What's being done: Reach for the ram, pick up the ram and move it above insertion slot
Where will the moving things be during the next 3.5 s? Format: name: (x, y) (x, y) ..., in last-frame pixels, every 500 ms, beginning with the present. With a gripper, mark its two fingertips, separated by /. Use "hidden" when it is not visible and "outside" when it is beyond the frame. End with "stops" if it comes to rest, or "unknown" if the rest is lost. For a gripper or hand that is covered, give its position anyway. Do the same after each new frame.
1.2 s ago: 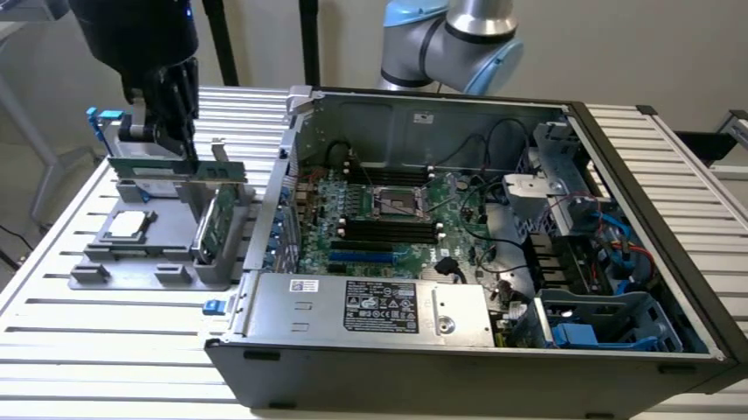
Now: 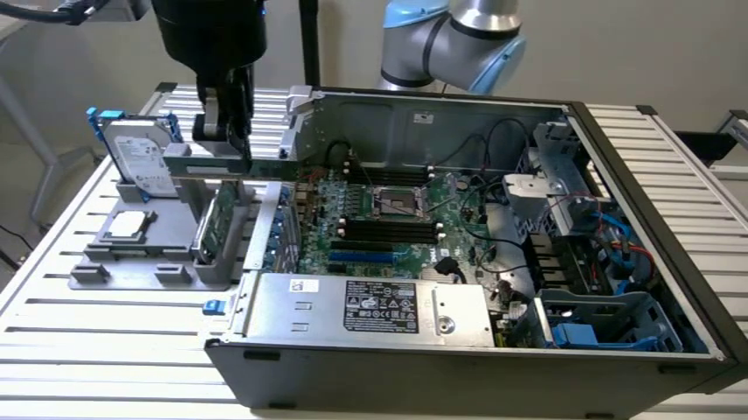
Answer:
green RAM stick: (230, 168) (253, 168) (276, 167) (299, 166) (320, 164) (338, 160) (355, 157) (373, 154)
gripper: (249, 167)/(249, 170) (271, 167)/(271, 169) (294, 166)/(294, 168) (316, 165)/(316, 168) (338, 164)/(338, 167) (357, 162)/(358, 164) (371, 157)/(371, 159) (384, 153)/(385, 155)

